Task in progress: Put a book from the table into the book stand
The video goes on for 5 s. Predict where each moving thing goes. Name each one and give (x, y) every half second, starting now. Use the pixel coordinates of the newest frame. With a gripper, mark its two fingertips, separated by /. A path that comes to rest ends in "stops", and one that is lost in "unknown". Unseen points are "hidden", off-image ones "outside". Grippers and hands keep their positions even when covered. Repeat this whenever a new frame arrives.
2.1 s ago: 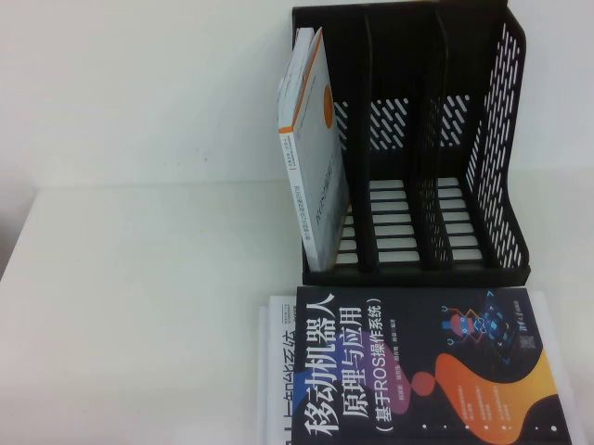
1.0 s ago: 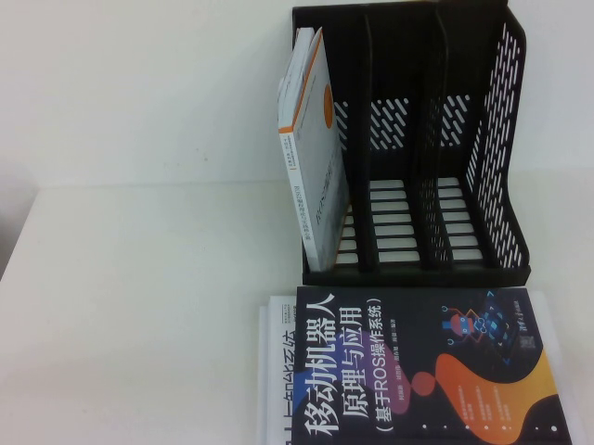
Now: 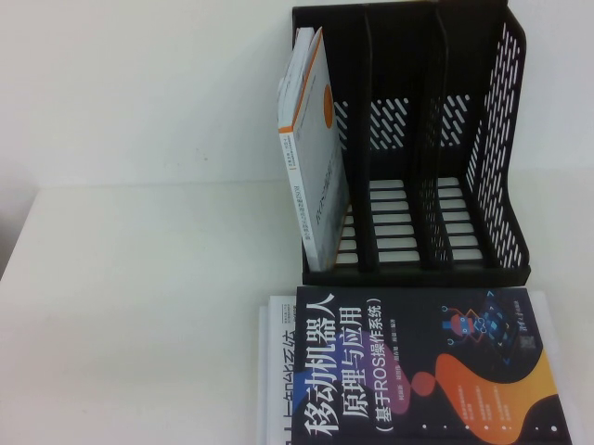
dark robotics book with orange pattern: (422, 369) (422, 369) (422, 369) (420, 367) (410, 365) (410, 367) (410, 367) (410, 367) (403, 366) (386, 363) (346, 362)
robot's left gripper: outside (110, 336)/(110, 336) (197, 322)/(197, 322) (152, 326)/(152, 326) (110, 314)/(110, 314) (55, 267)/(55, 267) (55, 372)/(55, 372) (98, 356)/(98, 356) (125, 283)/(125, 283) (144, 253)/(147, 241) (155, 304)/(166, 270)
robot's right gripper: outside outside (575, 366)/(575, 366) (538, 359)/(538, 359) (531, 344)/(531, 344) (546, 347)/(547, 347) (557, 366)/(558, 366) (551, 378)/(551, 378) (530, 377)/(530, 377) (512, 366)/(512, 366) (470, 364)/(471, 364)

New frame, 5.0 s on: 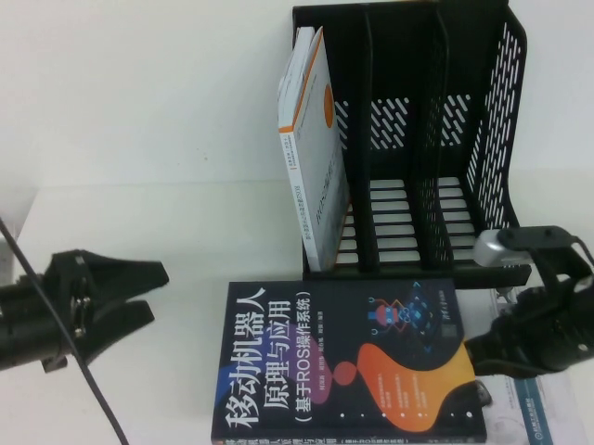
dark robotics book with orange pattern: (346, 362) (339, 360) (332, 359) (329, 359) (324, 360) (313, 351) (302, 331) (290, 310) (268, 223) (238, 93) (251, 14)
robot's left gripper: (155, 304)/(166, 270) (175, 351)/(185, 308) (219, 362)/(232, 320) (236, 378)/(250, 336) (244, 393)/(258, 352) (244, 392)/(257, 352) (252, 373)/(254, 365) (242, 323)/(245, 316) (233, 222)/(236, 215) (191, 59)/(196, 50) outside
robot's right gripper: (470, 364)/(471, 364) (449, 350)/(449, 350) (447, 351)/(447, 351) (447, 353)/(447, 353) (445, 355)/(445, 355) (427, 358)/(427, 358) (427, 359)/(427, 359) (446, 365)/(446, 365) (452, 369)/(452, 369) (467, 377)/(467, 377) outside

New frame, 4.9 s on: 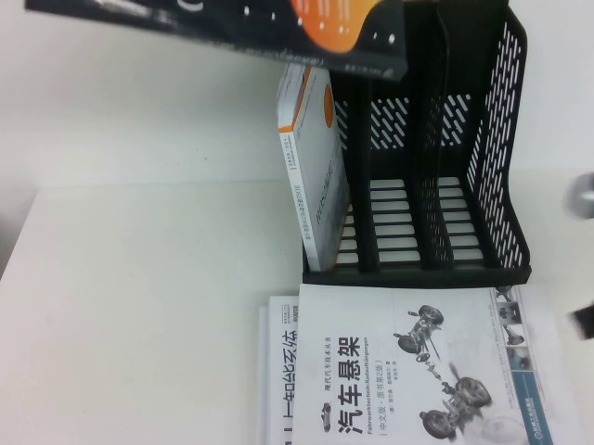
dark robotics book with orange pattern: (221, 5) (369, 51) (362, 104) (342, 116) (358, 95) (359, 98) (355, 104) (349, 109) (350, 107) (351, 104) (356, 104)
robot's left gripper: outside outside (335, 55)/(346, 50) (315, 69)/(325, 65) (330, 41)/(340, 35) (331, 53)/(341, 48) (321, 66)/(331, 62) (309, 62)/(319, 58) (320, 38)/(331, 35) (331, 56)/(342, 53) (347, 53)/(358, 49)
robot's right gripper: (584, 324)/(584, 324) outside outside outside outside outside outside outside outside outside outside

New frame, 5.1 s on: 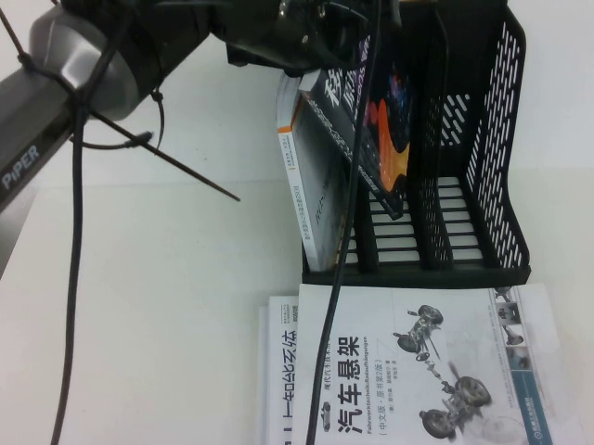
dark robotics book with orange pattern: (357, 104) (372, 144) (385, 156) stops
robot's left gripper: (346, 49)/(357, 45) (358, 102)/(371, 100) (311, 14)/(321, 14) outside (249, 195)/(249, 195) (236, 214)/(236, 214) outside outside outside outside outside

